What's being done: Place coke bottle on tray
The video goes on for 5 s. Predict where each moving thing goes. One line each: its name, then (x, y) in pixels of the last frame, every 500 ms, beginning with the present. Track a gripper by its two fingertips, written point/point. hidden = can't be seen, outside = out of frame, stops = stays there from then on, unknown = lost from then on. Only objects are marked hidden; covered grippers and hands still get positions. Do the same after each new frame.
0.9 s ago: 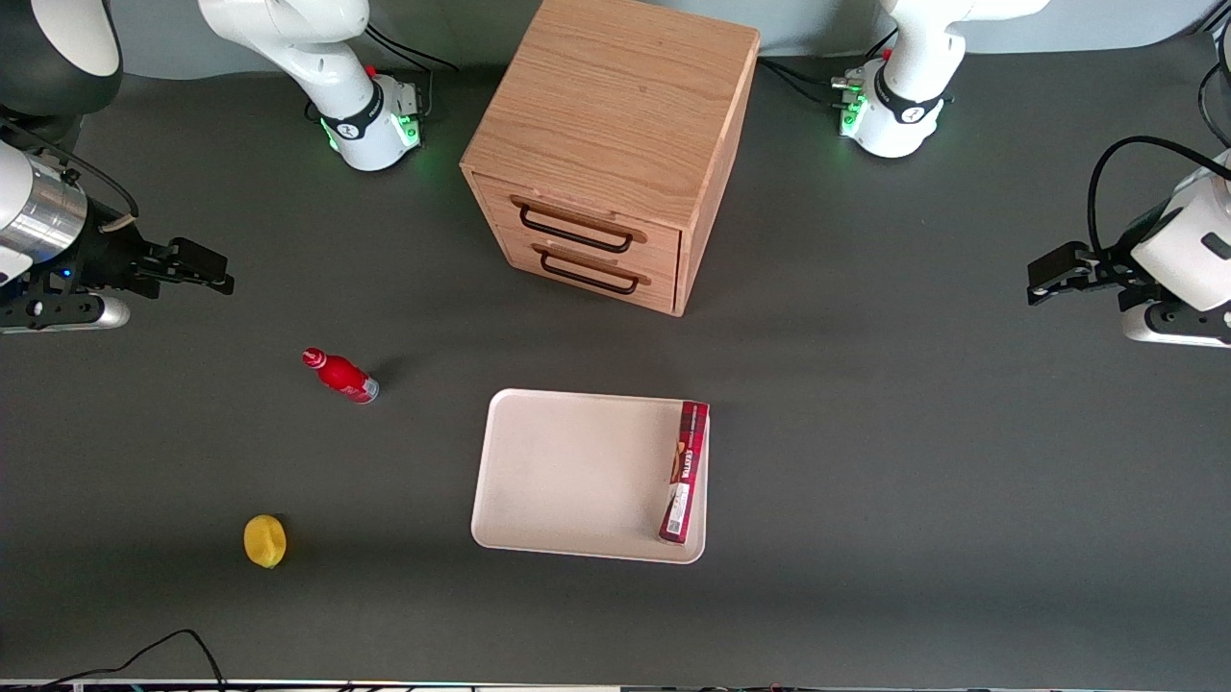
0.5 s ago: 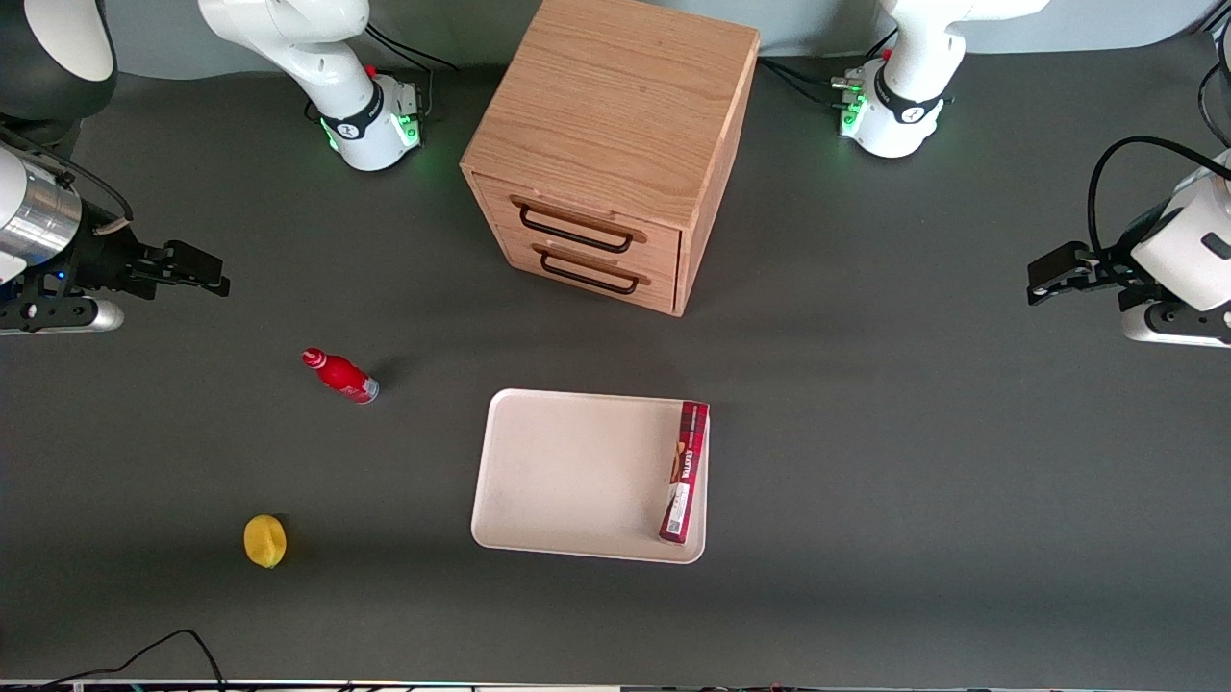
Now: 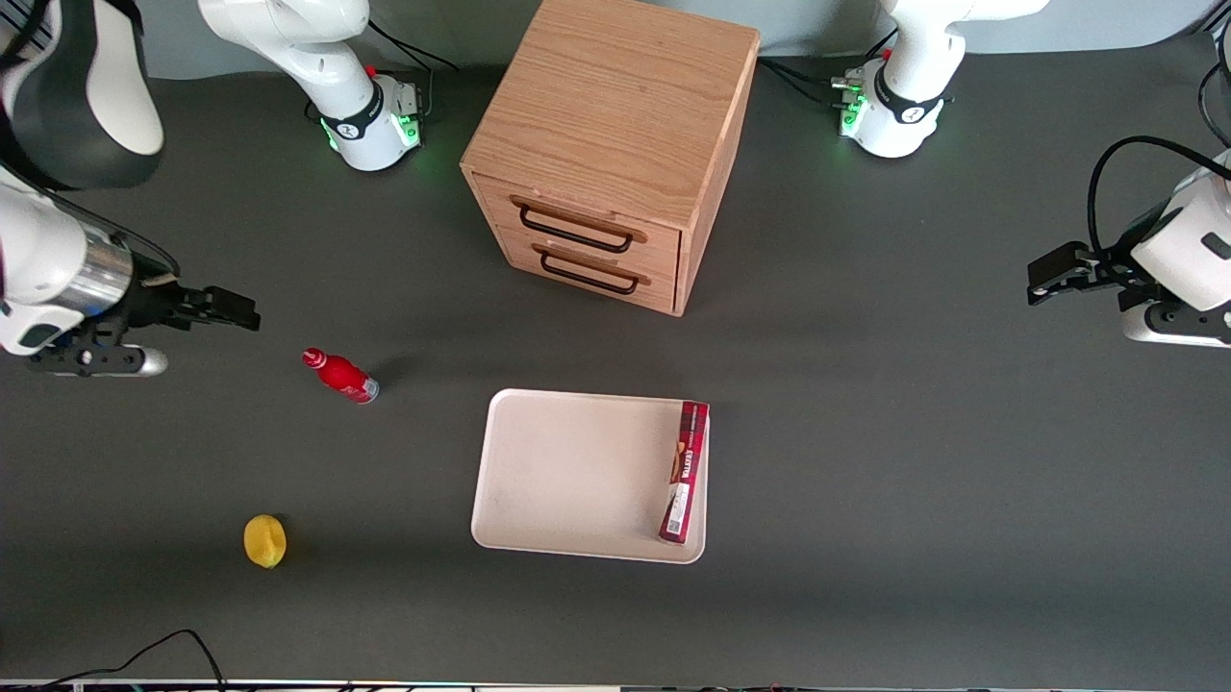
red coke bottle: (342, 377) (342, 377) (342, 377) (342, 377) (341, 377) (311, 364) (254, 341) (280, 359) (391, 419) (465, 466) (496, 496)
gripper: (193, 323)/(256, 324) (269, 354)/(326, 353) (284, 353)/(336, 354) (297, 350)/(336, 351) (308, 351)/(324, 351) (286, 338)/(303, 338) (194, 290)/(215, 291) (195, 333)/(216, 335) (373, 391)/(393, 397) (447, 461)/(464, 468) (478, 476)/(494, 482)

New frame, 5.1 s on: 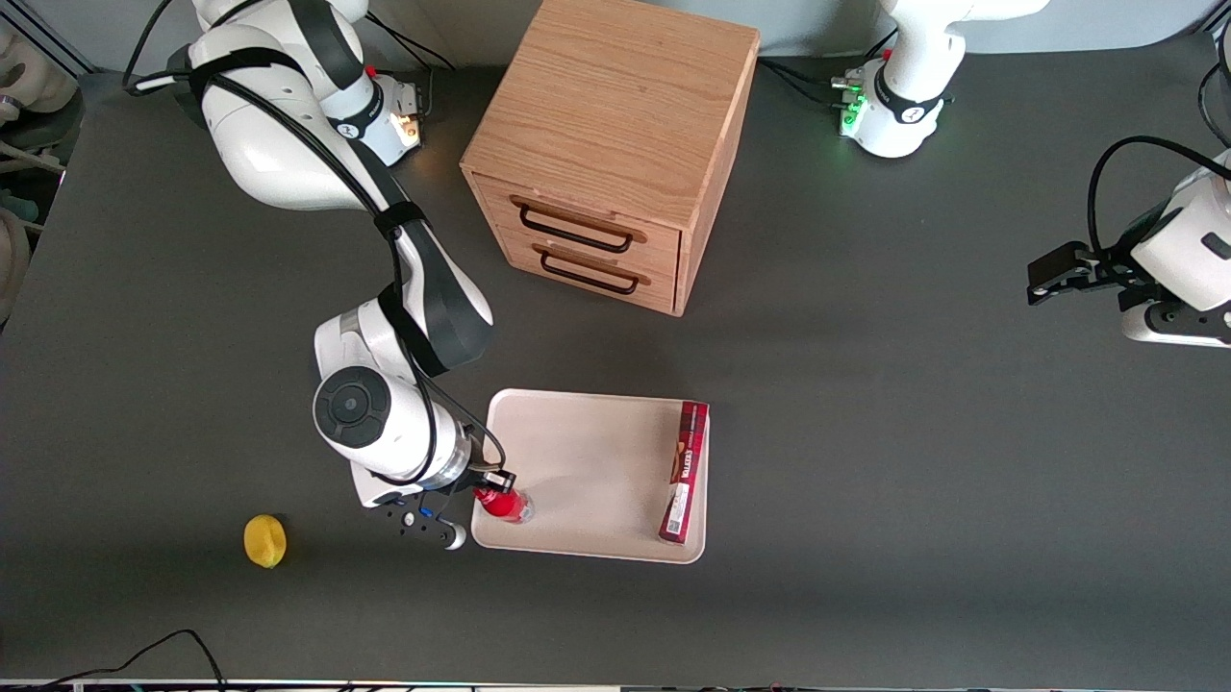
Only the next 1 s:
gripper: (481, 479)/(497, 485) (463, 473)/(504, 488) (394, 409)/(455, 428)

